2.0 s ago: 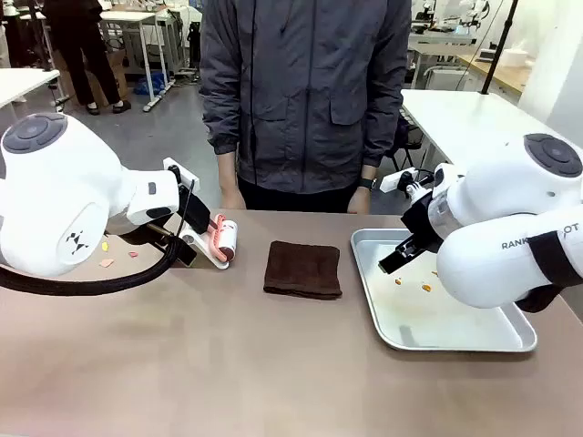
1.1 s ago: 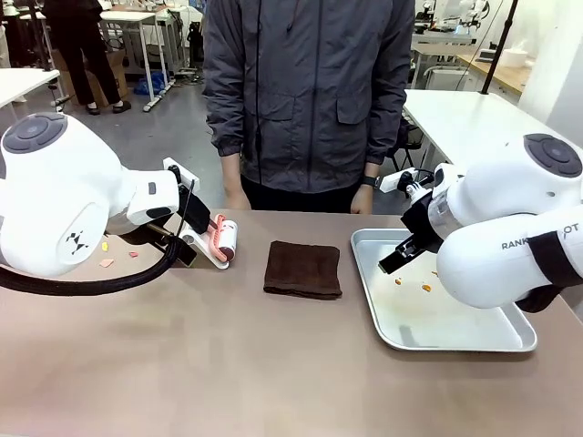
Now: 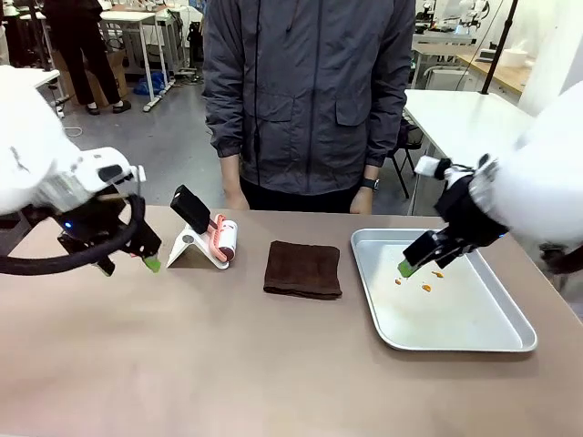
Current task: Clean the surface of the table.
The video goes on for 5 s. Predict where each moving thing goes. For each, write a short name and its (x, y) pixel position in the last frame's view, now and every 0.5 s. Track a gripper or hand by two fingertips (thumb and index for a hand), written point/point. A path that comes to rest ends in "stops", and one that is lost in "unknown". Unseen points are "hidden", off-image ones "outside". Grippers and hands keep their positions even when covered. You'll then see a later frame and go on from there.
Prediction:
robot's left gripper: (158, 270)/(116, 273) (86, 207)/(70, 232) outside (5, 152)/(9, 200) (8, 152)/(12, 199) (24, 147)/(21, 191) (104, 142)/(79, 176) (162, 181)/(132, 208) (178, 194)/(149, 219) (179, 193)/(150, 219) (203, 193)/(174, 219)
robot's right gripper: (436, 265)/(401, 271) (462, 237)/(443, 209) (575, 215)/(580, 169) outside outside outside (480, 204)/(454, 180) (386, 231)/(352, 206) (359, 270)/(325, 246) (358, 269)/(324, 246) (338, 252)/(305, 234)

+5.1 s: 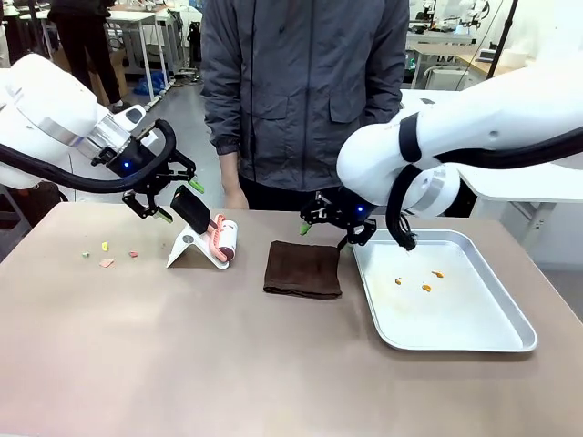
pink lint roller with black handle: (208, 226) (208, 226) (208, 226) (209, 226) (211, 226) (212, 220) (213, 214) (215, 207) (164, 201) (93, 217) (22, 232)
brown cloth: (302, 269) (302, 269) (302, 269) (302, 269) (302, 269) (300, 269) (297, 269) (302, 241) (341, 258) (397, 258) (453, 258)
robot's left gripper: (203, 194)/(175, 220) (208, 196)/(179, 222) (214, 197)/(184, 222) (213, 205)/(195, 219) (210, 209)/(197, 219) (205, 211)/(198, 216) (206, 203)/(199, 209) (203, 194)/(197, 200) (145, 188)/(142, 196) (40, 195)/(40, 205) outside
robot's right gripper: (337, 250)/(303, 233) (345, 259)/(310, 247) (340, 267)/(304, 257) (333, 271)/(312, 267) (328, 270)/(313, 266) (320, 268)/(316, 267) (314, 264)/(310, 263) (298, 220)/(296, 217) (341, 233)/(340, 229) (398, 257)/(396, 253) (463, 238)/(462, 234)

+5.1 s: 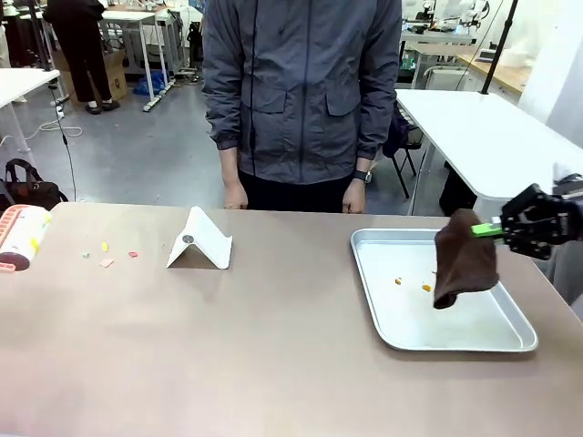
pink lint roller with black handle: (7, 235) (4, 229) (2, 219) (2, 219) (2, 219) (2, 219) (3, 224) (8, 236) (26, 248) (26, 247) (37, 246)
brown cloth: (465, 259) (501, 264) (522, 271) stops
hand on the left: (246, 203)/(240, 208) (245, 204)/(238, 210) (244, 206)/(237, 211) (236, 202)/(227, 209) (198, 183)/(180, 194) (159, 163)/(130, 176) (159, 161)/(129, 175) (159, 162)/(129, 175) (159, 163)/(130, 177) stops
robot's left gripper: outside outside outside outside outside outside outside outside outside outside (15, 239)/(10, 247)
robot's right gripper: (479, 237)/(478, 233) (536, 251)/(537, 247) stops

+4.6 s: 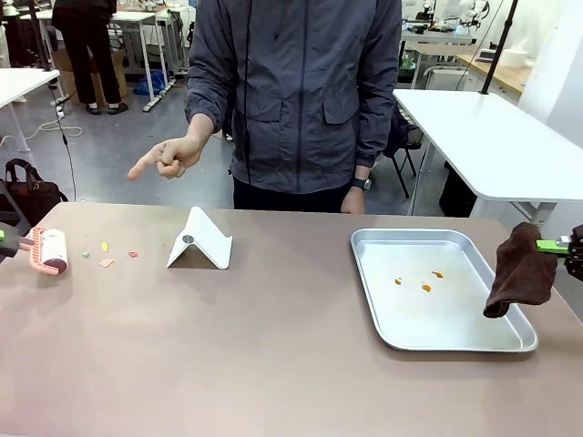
pink lint roller with black handle: (25, 247) (40, 246) (72, 241) (104, 237) (112, 229) (77, 201) (28, 209) (14, 228) stops
green paper scrap: (86, 255) (86, 255) hidden hidden hidden (108, 171) (67, 190) (43, 206) (43, 200) stops
yellow paper scrap: (105, 246) (105, 246) hidden hidden (144, 218) (115, 188) (53, 187) (27, 202) (27, 197) stops
peach paper scrap: (107, 263) (107, 263) hidden hidden (142, 237) (109, 213) (42, 218) (16, 236) (16, 230) stops
hand on the left: (158, 164)/(128, 178) (158, 166)/(129, 180) (184, 176)/(167, 187) (211, 187)/(204, 194) (205, 202)/(198, 210) (202, 208)/(195, 217) (204, 208)/(196, 217) (207, 208)/(199, 217) (209, 208)/(200, 218) (222, 208)/(214, 218) (229, 208)/(221, 217)
hand on the right: (341, 210)/(347, 218) (340, 210)/(346, 218) (338, 211)/(344, 218) (336, 212)/(343, 219) (332, 211)/(339, 219) (329, 211)/(336, 219) (321, 210)/(328, 216) (318, 208)/(325, 213) (321, 209)/(328, 215) (332, 210)/(339, 217) (336, 210)/(343, 216)
robot's left gripper: (0, 238)/outside (19, 238)/(14, 245) (51, 233)/(46, 241) (88, 231)/(82, 237) (107, 228)/(102, 233) (66, 189)/(63, 196) outside outside outside stops

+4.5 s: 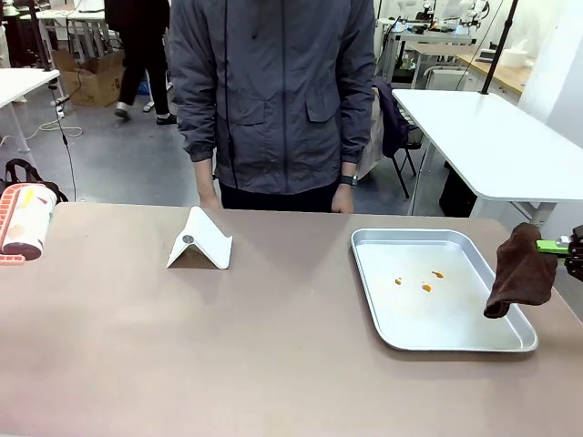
brown cloth: (522, 271) (512, 274) (501, 277) (491, 280) (471, 284) (439, 279) (418, 285) (426, 287) (435, 283) (439, 268) (432, 244)
hand on the left: (222, 208)/(214, 218) (229, 208)/(221, 217) (236, 208)/(227, 216) (242, 208)/(234, 216) (242, 208)/(234, 216) (242, 208)/(234, 216) (241, 208)/(233, 215) (241, 207)/(233, 214) (241, 206)/(234, 214) stops
hand on the right: (332, 210)/(339, 217) (336, 210)/(343, 216) (339, 210)/(346, 216) stops
robot's right gripper: (535, 252)/(536, 248) (528, 252)/(528, 248) (498, 235)/(495, 232) (492, 257)/(490, 257) (454, 264)/(451, 263) (416, 270)/(413, 268) (392, 281)/(389, 279) (394, 288)/(392, 287) (426, 275)/(423, 274) (431, 247)/(429, 244) (440, 220)/(440, 216)

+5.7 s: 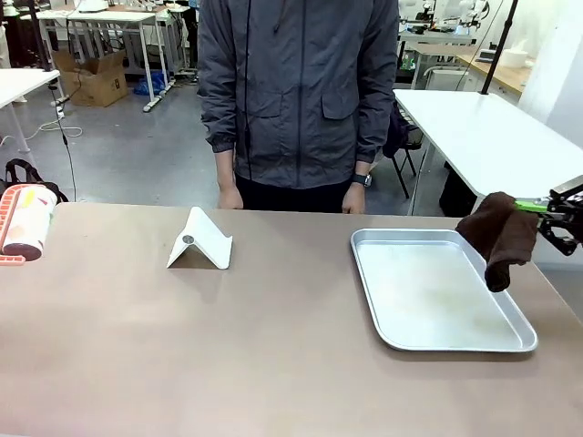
pink lint roller with black handle: (15, 224) (15, 224) (15, 224) (15, 224) (15, 223) (43, 202) (121, 172) (185, 178) (205, 206) (214, 218) (214, 223)
brown cloth: (500, 237) (498, 238) (497, 239) (497, 239) (497, 239) (457, 226) (357, 218) (299, 246) (310, 267) (315, 276) (316, 276)
green paper scrap: (44, 201) (44, 201) (44, 201) (44, 201) (44, 201) (85, 186) (146, 168) hidden hidden hidden hidden
yellow paper scrap: (29, 198) (29, 198) (29, 198) (29, 198) (29, 197) (70, 182) (166, 164) (223, 177) (237, 207) (242, 220) (242, 225)
peach paper scrap: (17, 232) (17, 232) (17, 232) (17, 232) (17, 231) (58, 214) (154, 190) (215, 198) (230, 226) (236, 238) (237, 242)
robot's left gripper: outside outside outside outside outside outside (99, 156)/(97, 166) (184, 168)/(175, 174) (207, 203)/(198, 207) stops
robot's right gripper: (513, 212)/(514, 207) (512, 214)/(513, 210) (511, 214)/(513, 210) (511, 214)/(513, 210) (511, 214)/(513, 210) (485, 206)/(486, 201) (363, 181)/(362, 176) (291, 235)/(289, 231) (319, 264)/(316, 261) (331, 264)/(328, 262) (332, 265)/(330, 263)

